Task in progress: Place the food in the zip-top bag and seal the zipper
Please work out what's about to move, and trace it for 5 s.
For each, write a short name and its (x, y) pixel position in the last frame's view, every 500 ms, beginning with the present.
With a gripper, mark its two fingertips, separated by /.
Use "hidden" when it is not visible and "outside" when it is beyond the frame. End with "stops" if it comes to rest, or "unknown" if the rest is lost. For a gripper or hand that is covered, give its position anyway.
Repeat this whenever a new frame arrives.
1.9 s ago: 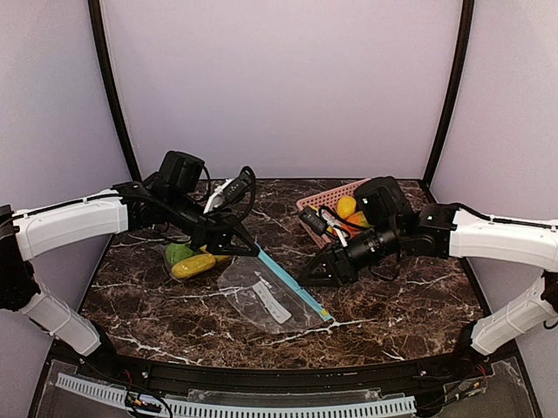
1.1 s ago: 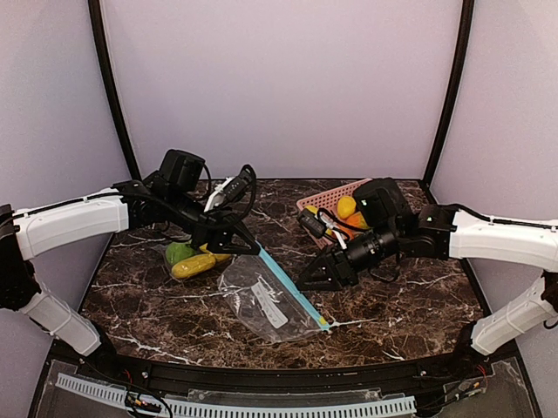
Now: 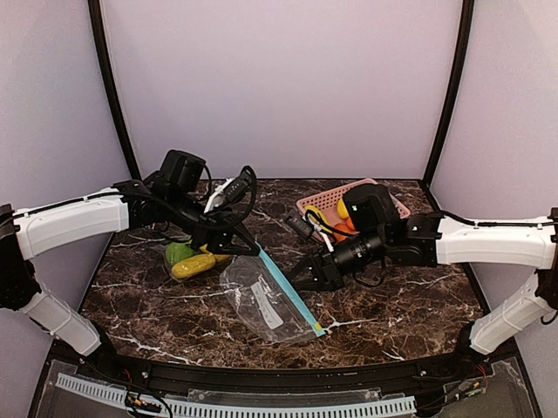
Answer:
clear zip-top bag with blue zipper: (267, 299) (268, 292) (268, 293) (268, 293) (265, 294) (264, 294) (265, 289) (293, 267) (290, 268) (288, 268) (286, 267)
left gripper: (260, 250)/(258, 254) (259, 250)/(257, 254) (258, 250)/(256, 254) (258, 250)/(256, 254) (258, 250)/(256, 254) (258, 250)/(256, 254) (255, 234)/(256, 255) (258, 229)/(258, 237) (276, 242)/(276, 248) (278, 249)/(276, 255) (274, 254)/(273, 258)
right gripper: (286, 277)/(292, 288) (291, 279)/(294, 287) (296, 275)/(299, 281) (299, 283)/(302, 289) (299, 289)/(302, 295) (294, 291)/(299, 298) (291, 275)/(299, 285) (304, 261)/(309, 268) (287, 266)/(291, 273) (283, 267)/(286, 273) (283, 266)/(286, 272)

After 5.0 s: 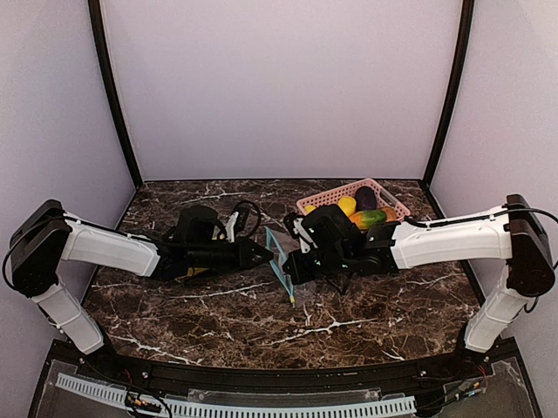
clear zip-top bag with blue zipper: (286, 266) (276, 257) (266, 248) (247, 246) (238, 242) (229, 235) (235, 241) (242, 247) (246, 253) stops
red-orange mango: hidden hidden hidden (345, 231) (345, 231) (345, 231) (347, 231) (339, 224) (299, 253) (273, 267) (264, 267)
left gripper: (274, 254)/(273, 258) (259, 240)/(258, 243) (244, 240)/(243, 244) (235, 233)/(233, 236) (229, 227)/(227, 230) (220, 221)/(218, 225) (230, 231)/(228, 234) (244, 236)/(242, 239) (252, 236)/(250, 239) stops
right gripper: (283, 266)/(286, 272) (289, 257)/(292, 263) (286, 241)/(288, 245) (309, 218)/(319, 229) (330, 224)/(342, 229) (332, 236)/(348, 236) (338, 233)/(354, 230) (332, 223)/(345, 224) (295, 251)/(302, 256) (270, 264)/(275, 269) (258, 263)/(264, 267)

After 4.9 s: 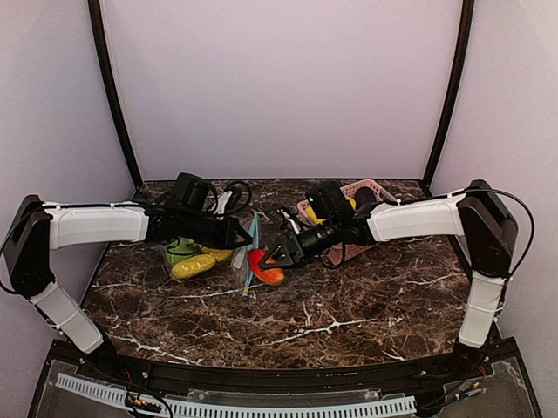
clear zip-top bag with blue zipper: (248, 255) (248, 255) (249, 253) (253, 251) (238, 249) (235, 244) (237, 249) (239, 252) (240, 253) (240, 243) (242, 245)
red-orange mango: (265, 267) (260, 260) (256, 254) (254, 244) (234, 262) (232, 254) (233, 260) (234, 264) (235, 265) (236, 254) (238, 258)
yellow lemon: (346, 207) (346, 207) hidden hidden hidden hidden (346, 207) (346, 207) (346, 207) (350, 196) (341, 197)
left gripper: (253, 239)/(251, 243) (249, 239)/(248, 243) (248, 246)/(247, 250) (244, 238)/(243, 241) (236, 229)/(235, 233) (234, 227)/(232, 230) (234, 236)/(233, 240) (236, 242)/(234, 245) (237, 242)/(235, 246) (240, 224)/(239, 227) (242, 225)/(242, 229)
right gripper: (259, 264)/(264, 268) (254, 256)/(259, 260) (249, 247)/(254, 254) (246, 241)/(253, 250) (251, 238)/(260, 244) (302, 213)/(313, 222) (336, 203)/(353, 203) (337, 205)/(356, 206) (337, 208)/(357, 210) (341, 192)/(360, 194) (333, 193)/(342, 198)

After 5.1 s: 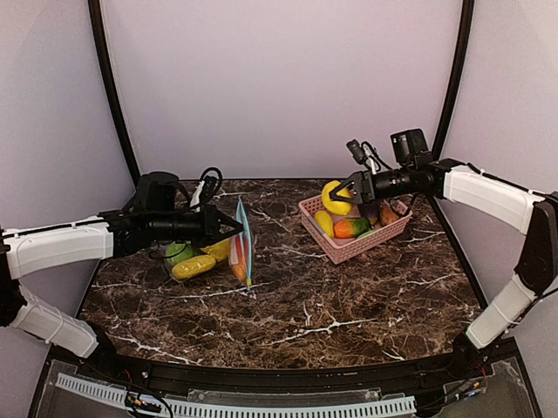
clear zip-top bag with blue zipper: (242, 246) (245, 257) (244, 260) (244, 260) (246, 258) (246, 254) (243, 252) (242, 252) (240, 251) (240, 253) (242, 271)
red-orange mango: (239, 259) (247, 272) (247, 276) (248, 275) (253, 270) (253, 264) (249, 264) (249, 264) (248, 264) (248, 266) (253, 285)
yellow lemon: (337, 198) (283, 239) (241, 259) (235, 260) (243, 257) (240, 251) (238, 250) (236, 252) (236, 253) (235, 255) (234, 271)
left gripper: (243, 226)/(242, 230) (235, 243)/(235, 246) (231, 245)/(230, 249) (228, 246)/(227, 249) (230, 248)/(228, 252) (229, 249)/(228, 252) (229, 244)/(227, 247) (226, 244)/(224, 247) (225, 244)/(224, 247) (225, 241)/(223, 245) (226, 229)/(223, 234)
right gripper: (330, 193)/(337, 199) (279, 237)/(285, 243) (234, 256)/(240, 262) (226, 258)/(233, 263) (232, 254)/(240, 259) (230, 250)/(241, 259) (231, 251)/(248, 264) (241, 252)/(254, 262) (251, 266)/(257, 273) (254, 271)/(259, 276) (254, 276)/(258, 281)

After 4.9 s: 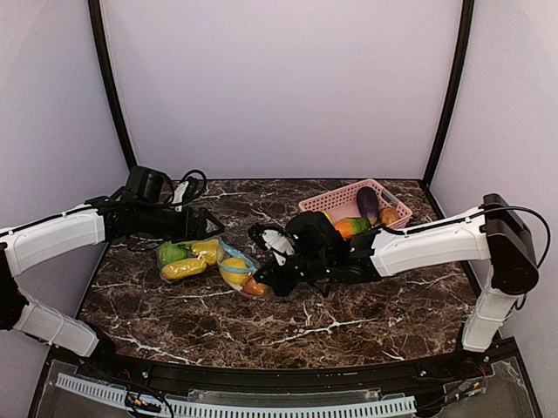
clear zip-top bag with blue zipper: (242, 271) (243, 276) (243, 276) (244, 274) (243, 266) (243, 269) (242, 275) (243, 287) (248, 305) (251, 310) (252, 311)
red-orange mango: (253, 285) (256, 289) (256, 289) (258, 288) (257, 277) (257, 279) (258, 286) (259, 300) (264, 316) stops
yellow lemon: (234, 271) (238, 276) (238, 277) (240, 273) (239, 266) (237, 269) (237, 273) (236, 286) (240, 302) (242, 307) (243, 307)
left gripper: (224, 226)/(221, 232) (237, 245)/(232, 250) (233, 250)/(230, 253) (229, 247)/(227, 250) (227, 237)/(226, 240) (227, 240)/(225, 244) (226, 239)/(227, 245) (225, 232)/(232, 248) (256, 268)/(257, 281) (271, 287)/(270, 297) (275, 292)/(273, 301)
right gripper: (254, 275)/(258, 280) (256, 286)/(261, 290) (258, 288)/(261, 291) (267, 293)/(269, 296) (270, 294)/(272, 297) (266, 296)/(269, 300) (265, 291)/(268, 296) (268, 293)/(270, 297) (273, 304)/(276, 307) stops

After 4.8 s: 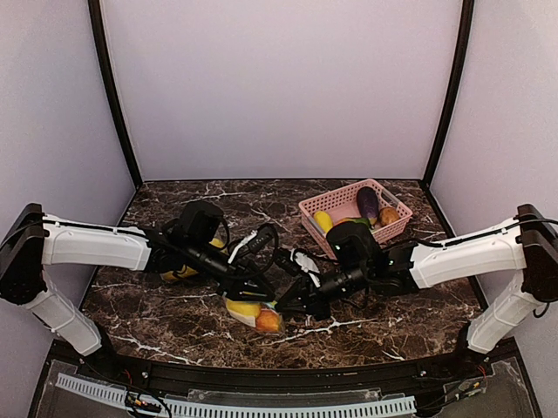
clear zip-top bag with blue zipper: (252, 311) (252, 311) (248, 315) (251, 316) (254, 316) (259, 313) (263, 309) (270, 306) (284, 296) (293, 291) (289, 294)
red-orange mango: (267, 320) (267, 320) (266, 324) (269, 323) (272, 323) (276, 320) (280, 317) (287, 314) (298, 301) (305, 294) (302, 298)
yellow lemon: (243, 307) (243, 307) (239, 316) (242, 316) (245, 315) (247, 314) (248, 313) (253, 310) (266, 301) (274, 295) (271, 298)
left gripper: (275, 292)/(273, 300) (275, 294)/(273, 301) (277, 299)/(275, 304) (281, 295)/(279, 300) (284, 291)/(281, 297) (282, 289)/(279, 294) (280, 286)/(277, 292) (276, 283)/(274, 289) (270, 280)/(268, 284) (263, 279)/(262, 282) (257, 278)/(255, 282)
right gripper: (276, 307)/(278, 310) (276, 307)/(278, 310) (276, 307)/(279, 310) (282, 301)/(284, 305) (287, 296)/(289, 300) (296, 291)/(298, 295) (304, 286)/(306, 290) (313, 280)/(316, 284) (325, 273)/(328, 277) (334, 270)/(337, 273) (329, 272)/(333, 278)

